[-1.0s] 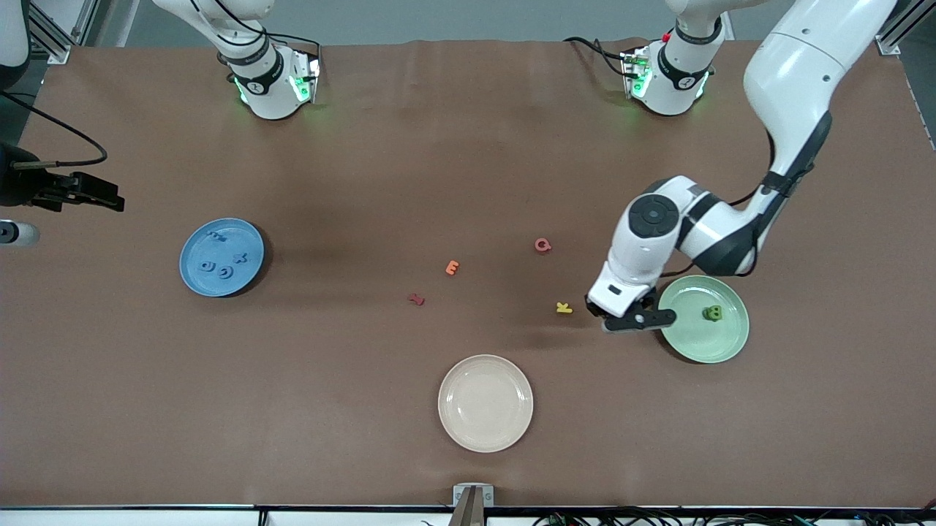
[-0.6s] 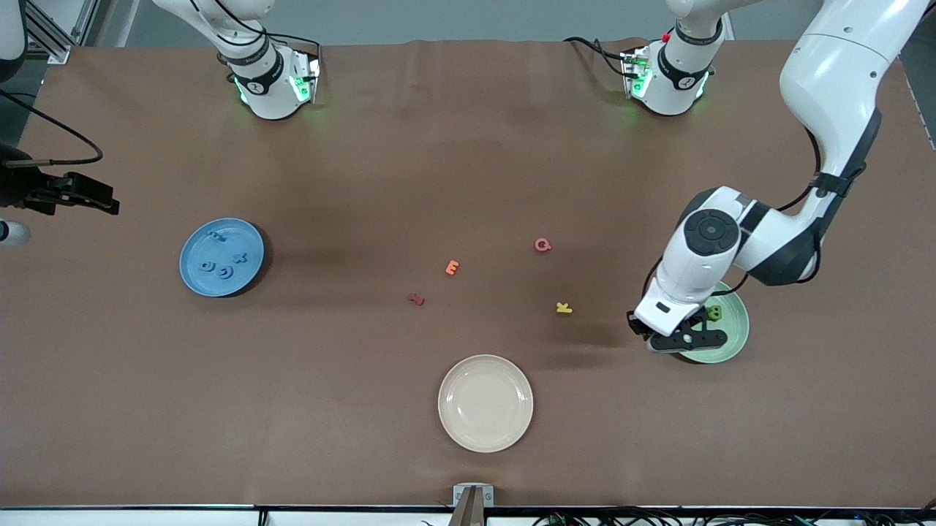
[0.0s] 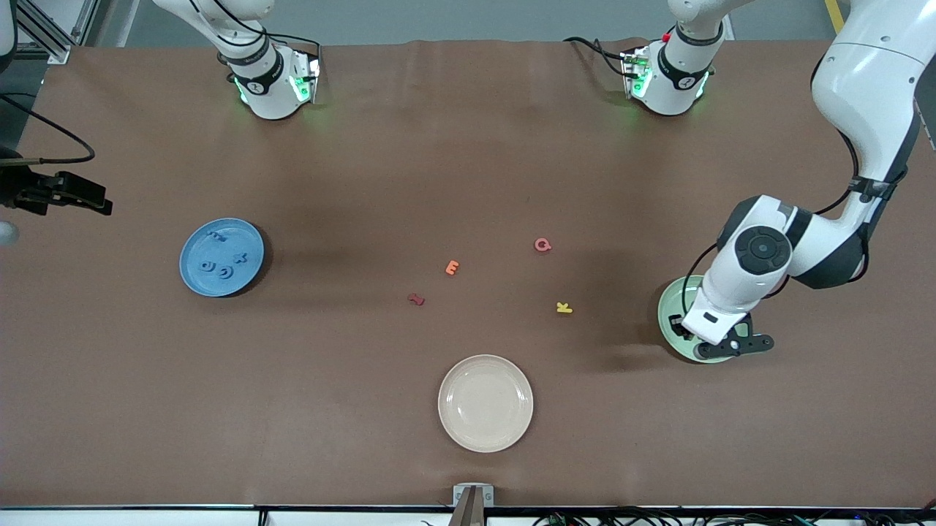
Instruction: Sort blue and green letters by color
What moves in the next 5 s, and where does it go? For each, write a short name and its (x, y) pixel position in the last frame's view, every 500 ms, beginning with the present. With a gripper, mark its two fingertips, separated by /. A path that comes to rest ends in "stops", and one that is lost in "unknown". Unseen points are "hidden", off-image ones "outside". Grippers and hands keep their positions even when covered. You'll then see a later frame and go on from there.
robot's left gripper: (686, 337)/(701, 335) (713, 330)/(728, 328) (717, 320)/(732, 319) (716, 316)/(731, 315) (710, 314)/(724, 313) (709, 314)/(724, 312) (705, 314)/(729, 312) (703, 333)/(747, 331) (740, 342)/(793, 343) (735, 335)/(790, 335) (743, 295)/(800, 286)
robot's right gripper: (49, 210)/(109, 209) (60, 196)/(118, 195) (62, 178)/(122, 177) (51, 162)/(112, 162) (39, 145)/(101, 146) (34, 153)/(97, 154) (33, 167)/(94, 167) (40, 171)/(99, 172) (58, 174)/(117, 172) stops

